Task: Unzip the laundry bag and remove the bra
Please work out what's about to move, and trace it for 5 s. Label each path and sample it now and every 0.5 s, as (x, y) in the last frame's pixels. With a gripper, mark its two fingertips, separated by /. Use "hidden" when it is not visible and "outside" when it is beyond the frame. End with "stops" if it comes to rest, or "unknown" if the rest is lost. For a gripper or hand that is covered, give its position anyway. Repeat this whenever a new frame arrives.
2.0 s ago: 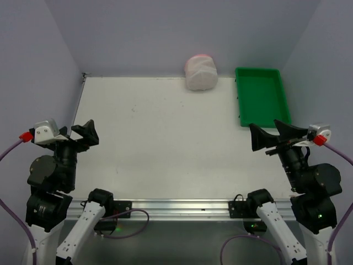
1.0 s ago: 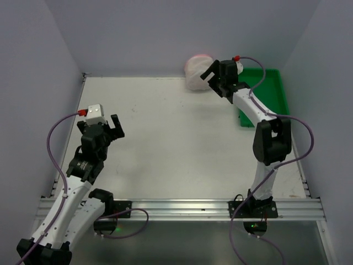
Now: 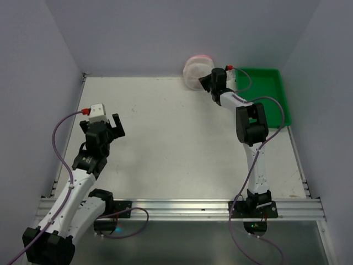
white mesh laundry bag with pink zipper: (199, 72) (199, 73) (201, 73) (204, 73) (205, 73) (203, 73) (197, 75) (187, 82) stops
robot's right gripper: (200, 79)/(200, 80) (198, 65)/(205, 77) (204, 59)/(211, 71) (204, 65)/(216, 74) (208, 70)/(221, 76) (210, 58)/(222, 62) (199, 71)/(207, 75) (179, 90)/(181, 90) (175, 89)/(185, 90) (170, 77)/(182, 79) (173, 79)/(184, 81)

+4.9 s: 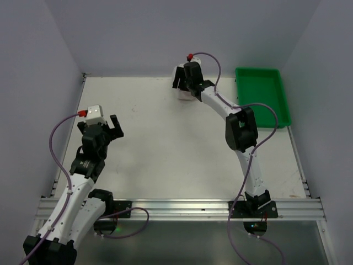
white mesh laundry bag with pink zipper: (186, 82) (186, 84) (205, 101) (184, 125) (171, 139) (169, 143) stops
robot's left gripper: (97, 127)/(117, 122) (95, 126)/(116, 121) (94, 126)/(115, 121) (100, 134)/(119, 128) (97, 139)/(116, 132) (98, 132)/(118, 126) (136, 126)/(152, 125) (141, 146)/(156, 144) (146, 152)/(160, 147) (148, 131)/(163, 128) (141, 132)/(157, 128)
robot's right gripper: (174, 83)/(185, 85) (173, 88)/(177, 89) (193, 98)/(193, 98) (178, 142)/(178, 141) (161, 166)/(164, 158) (155, 160)/(166, 148) (183, 153)/(194, 152) (179, 150)/(189, 150) (177, 127)/(187, 126) (176, 155)/(183, 153) (172, 152)/(181, 149)

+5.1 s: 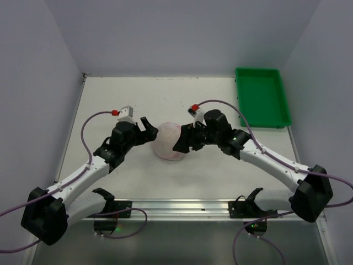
white mesh laundry bag with pink zipper: (169, 141) (169, 141) (172, 141) (175, 142) (171, 140) (177, 153) (177, 155) (175, 155) (175, 155) (175, 154) (173, 151)
robot's left gripper: (141, 134)/(157, 130) (144, 138)/(158, 136) (155, 139)/(162, 139) (160, 140)/(160, 140) (160, 133)/(160, 133) (169, 159)/(169, 159) (168, 163)/(168, 163) (154, 154)/(171, 158) (148, 135)/(164, 137) (164, 140)/(173, 142) (168, 141)/(168, 141)
robot's right gripper: (174, 148)/(183, 144) (178, 146)/(191, 141) (178, 149)/(190, 141) (179, 144)/(192, 138) (181, 125)/(193, 121) (178, 136)/(189, 134) (171, 139)/(179, 136) (181, 142)/(192, 138) (185, 151)/(195, 147) (181, 150)/(189, 147) (183, 144)/(183, 143)

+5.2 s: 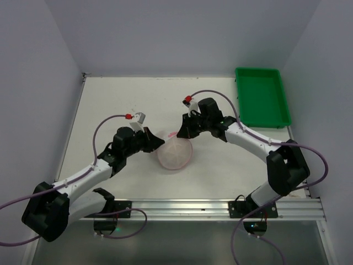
white mesh laundry bag with pink zipper: (173, 150) (171, 149) (170, 151) (169, 152) (161, 150) (152, 145) (160, 141) (158, 139) (158, 138) (158, 137) (158, 135)
robot's left gripper: (164, 142)/(164, 142) (162, 158)/(171, 156) (153, 121)/(170, 124) (176, 126)/(188, 137) (178, 140)/(178, 140) (161, 133)/(161, 133) (156, 123)/(156, 123) (153, 123)/(153, 123) (150, 121)/(150, 121) stops
robot's right gripper: (178, 135)/(178, 135) (166, 123)/(173, 120) (184, 125)/(199, 121) (195, 146)/(210, 144) (196, 147)/(211, 145) (179, 152)/(191, 147) (167, 159)/(174, 156) (160, 155)/(164, 153) (156, 153)/(160, 151) (155, 154)/(159, 152) (151, 150)/(157, 148)

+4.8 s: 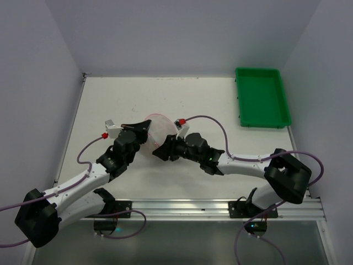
white mesh laundry bag with pink zipper: (158, 136) (158, 133) (158, 136) (156, 144) (155, 144) (156, 144) (156, 144) (156, 144) (156, 143) (161, 141) (162, 140)
robot's left gripper: (150, 120)/(150, 120) (149, 120)/(149, 120) (147, 127)/(147, 127) (143, 146)/(143, 144) (143, 149)/(143, 148) (144, 148)/(144, 148) (144, 148)/(144, 147) (144, 148)/(145, 148) (144, 147)/(144, 147) (146, 142)/(146, 142) (143, 136)/(151, 130)
robot's right gripper: (153, 152)/(158, 150) (151, 148)/(156, 146) (160, 146)/(166, 146) (166, 149)/(172, 149) (165, 150)/(171, 148) (165, 152)/(171, 150) (164, 155)/(169, 153) (163, 155)/(166, 153) (165, 152)/(165, 152) (175, 146)/(175, 146) (176, 147)/(177, 147)

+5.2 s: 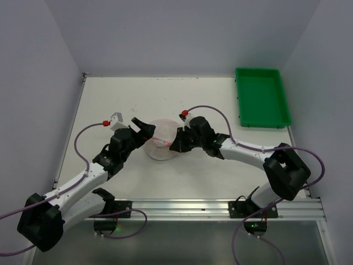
white mesh laundry bag with pink zipper: (162, 140) (163, 140) (165, 139) (169, 138) (170, 139) (168, 137) (166, 137) (161, 137) (162, 137) (165, 137) (170, 136)
robot's left gripper: (141, 136)/(154, 126) (154, 142)/(160, 138) (155, 133)/(155, 133) (149, 129)/(163, 122) (157, 144)/(162, 141) (155, 131)/(155, 131) (148, 121)/(163, 117) (135, 140)/(147, 131) (136, 144)/(145, 134) (151, 138)/(151, 138) (156, 133)/(156, 133)
robot's right gripper: (170, 148)/(170, 148) (161, 148)/(161, 148) (184, 145)/(184, 145) (162, 150)/(162, 150) (157, 151)/(157, 150) (184, 147)/(184, 147) (159, 145)/(159, 145) (150, 144)/(151, 144) (151, 144)/(151, 144) (158, 148)/(158, 148) (189, 141)/(189, 141)

